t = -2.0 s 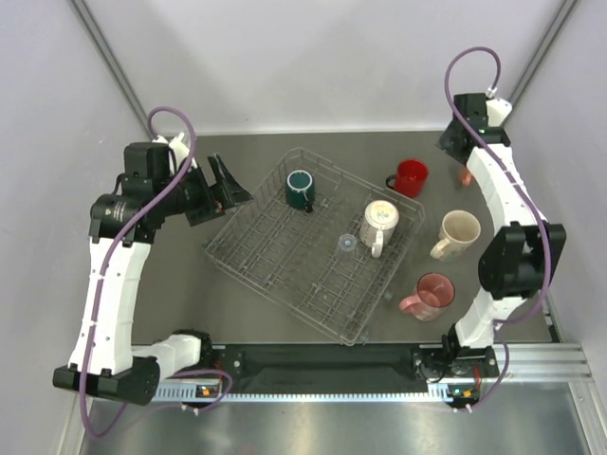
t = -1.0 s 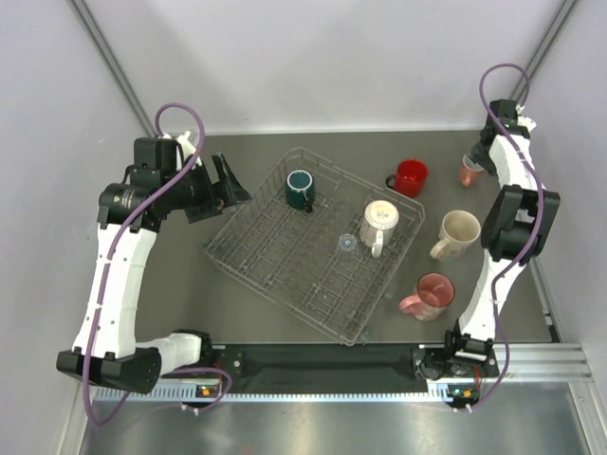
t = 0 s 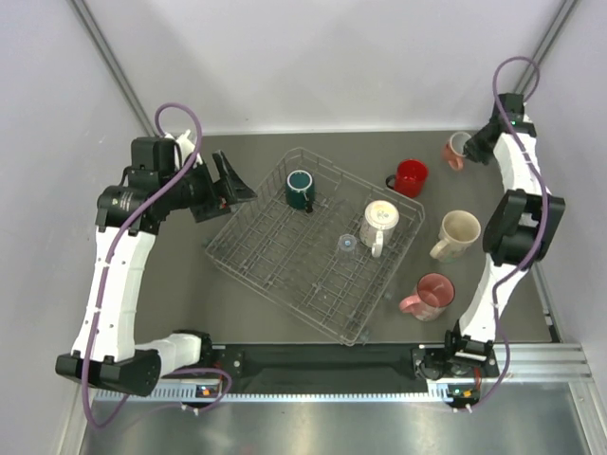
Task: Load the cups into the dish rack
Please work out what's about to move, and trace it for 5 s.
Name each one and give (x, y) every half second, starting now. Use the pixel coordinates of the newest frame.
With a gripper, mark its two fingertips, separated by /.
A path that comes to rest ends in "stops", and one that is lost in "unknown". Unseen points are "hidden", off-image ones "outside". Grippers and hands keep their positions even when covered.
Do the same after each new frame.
small orange mug: (456, 150) (372, 141) (314, 140) (287, 143) (279, 144) (265, 150) (268, 173) (286, 209) (294, 224) (300, 224) (305, 225)
robot's left gripper: (232, 209)/(256, 196) (253, 190)/(268, 176) (272, 182)/(282, 172) (273, 173)/(281, 166) (277, 168)/(278, 167) (268, 177)/(270, 175) (267, 189)/(270, 188) (277, 233)/(280, 233) (286, 240)/(288, 241) (288, 236)/(291, 237) (291, 234)/(302, 238)
robot's right gripper: (466, 155)/(466, 156) (389, 132)/(390, 133) (309, 147)/(309, 148) (290, 156)/(290, 157) (279, 158)/(279, 159) (292, 168)/(292, 186) (380, 171)/(393, 189) (410, 179)/(429, 195) (422, 175)/(443, 191) stops

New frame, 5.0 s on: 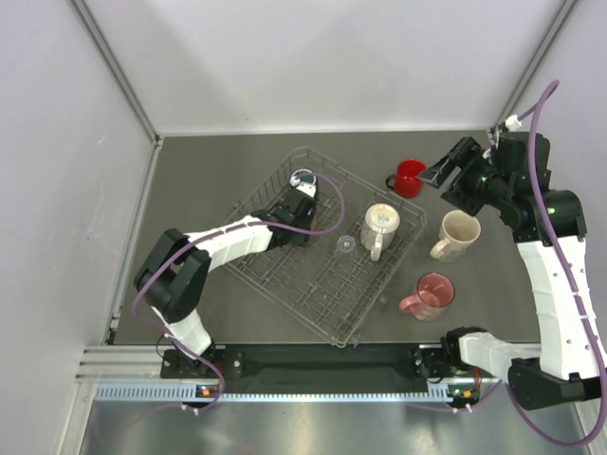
red mug: (409, 178) (409, 178) (409, 178) (409, 178) (409, 178) (408, 178) (406, 172) (402, 156) (392, 183) (401, 185) (410, 179)
robot's left gripper: (290, 235)/(303, 238) (276, 233)/(297, 237) (254, 218)/(279, 221) (220, 219)/(246, 218) (221, 219)/(246, 217) (226, 205)/(251, 202) (241, 195)/(265, 191) (294, 172)/(319, 172) (342, 160)/(355, 151) (353, 184)/(359, 162) (368, 197)/(370, 169)
robot's right gripper: (421, 176)/(443, 193) (414, 171)/(444, 191) (418, 148)/(448, 167) (419, 161)/(435, 169) (423, 167)/(436, 173) (423, 179)/(427, 180) (424, 170)/(425, 170) (424, 150)/(425, 151) (404, 187)/(404, 188) (417, 195)/(418, 195) (429, 173)/(430, 173)

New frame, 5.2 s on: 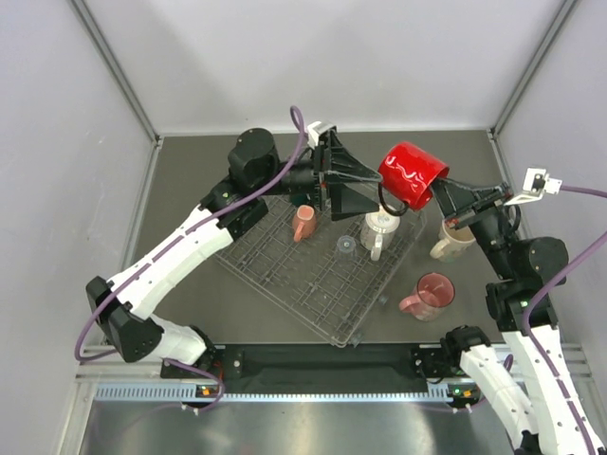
red mug: (412, 176) (410, 175) (408, 173) (372, 173) (339, 213) (334, 260) (342, 274) (350, 279) (357, 278) (361, 270) (361, 270)
dark green mug: (303, 189) (303, 189) (303, 189) (303, 189) (303, 189) (303, 189) (303, 189) (303, 189) (294, 192) (287, 195) (287, 195)
white patterned mug: (379, 229) (379, 229) (379, 229) (379, 229) (379, 229) (379, 229) (379, 229) (379, 229) (377, 221) (374, 215) (374, 215)
robot's left gripper: (379, 204)/(381, 177) (400, 208)/(404, 188) (405, 196)/(406, 193) (361, 175)/(363, 172) (317, 255)/(321, 256) (321, 279)/(324, 281) (326, 285)/(329, 287) (333, 291)/(336, 294) (330, 290)/(343, 301) (325, 279)/(344, 295) (325, 233)/(348, 249)
robot's right gripper: (429, 173)/(429, 173) (424, 173)/(424, 173) (422, 172)/(424, 172) (438, 183)/(460, 192) (447, 199)/(476, 215) (446, 198)/(476, 215) (451, 199)/(481, 217) (448, 200)/(478, 217) (445, 202)/(475, 220) (442, 209)/(473, 229) (466, 200)/(494, 219)

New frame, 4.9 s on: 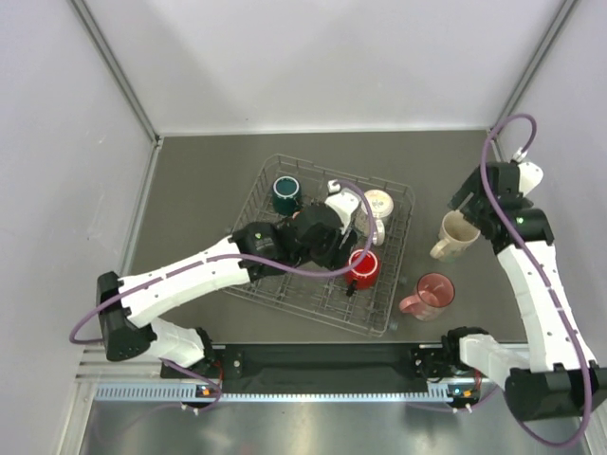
cream mug with coral pattern: (456, 235) (456, 235) (455, 234) (451, 226) (458, 163) (399, 135) (336, 114) (317, 120) (299, 124) (293, 125) (273, 154)
robot's left gripper: (325, 240)/(348, 256) (306, 198)/(335, 209) (296, 187)/(326, 196) (293, 168)/(321, 174) (286, 157)/(311, 155) (294, 160)/(314, 153) (284, 161)/(299, 155) (292, 157)/(303, 148) (302, 155)/(308, 147) (303, 152)/(305, 149) (270, 174)/(274, 172)
robot's right gripper: (461, 202)/(488, 221) (478, 218)/(497, 233) (469, 233)/(476, 237) (470, 233)/(471, 234) (477, 169)/(478, 170) (398, 127)/(399, 127) (352, 116)/(352, 116) (318, 135)/(317, 135) (311, 127)/(310, 128) (309, 124)/(309, 124) (320, 160)/(334, 166)

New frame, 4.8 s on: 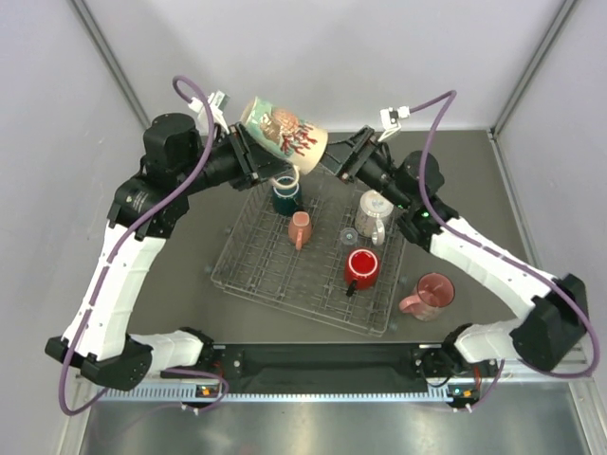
cream mug with coral pattern: (285, 137) (247, 189) (265, 219) (269, 227) (273, 227) (273, 227) (273, 227) (272, 225) stops
robot's left gripper: (286, 166)/(290, 164) (245, 215)/(251, 214) (257, 239)/(263, 240) (259, 244)/(265, 244) (264, 240)/(270, 241) (263, 239)/(268, 240) (264, 240)/(269, 240) (263, 243)/(278, 243) (253, 240)/(277, 238) (255, 217)/(280, 214) (244, 215)/(270, 212)
robot's right gripper: (304, 148)/(311, 152) (376, 175)/(395, 185) (405, 184)/(425, 196) (408, 188)/(428, 200) (409, 194)/(429, 208) (410, 195)/(430, 209) (408, 195)/(429, 209) (407, 201)/(427, 216) (409, 215)/(438, 238) (420, 247)/(441, 274) (421, 262)/(439, 287)

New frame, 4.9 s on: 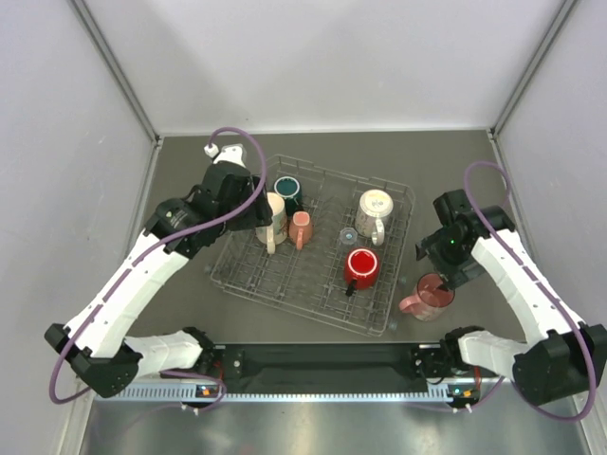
pink patterned mug: (430, 297) (434, 296) (443, 244) (399, 183) (355, 128) (325, 129) (313, 134) (277, 179) (258, 215) (249, 233) (246, 241)
robot's left gripper: (245, 215)/(270, 212) (244, 212)/(269, 209) (270, 191)/(296, 188) (310, 174)/(329, 170) (324, 170)/(340, 164) (331, 164)/(343, 158) (319, 167)/(323, 165) (269, 214)/(275, 212) (274, 237)/(279, 234) (264, 257)/(268, 253) (262, 263)/(266, 259)
robot's right gripper: (422, 261)/(439, 287) (426, 279)/(427, 281) (438, 230)/(438, 231) (398, 137)/(398, 138) (370, 123)/(370, 124) (341, 130)/(340, 130) (339, 132)/(333, 141) (369, 169)/(386, 186) (373, 192)/(393, 208) (368, 208)/(389, 223) (365, 214)/(385, 229)

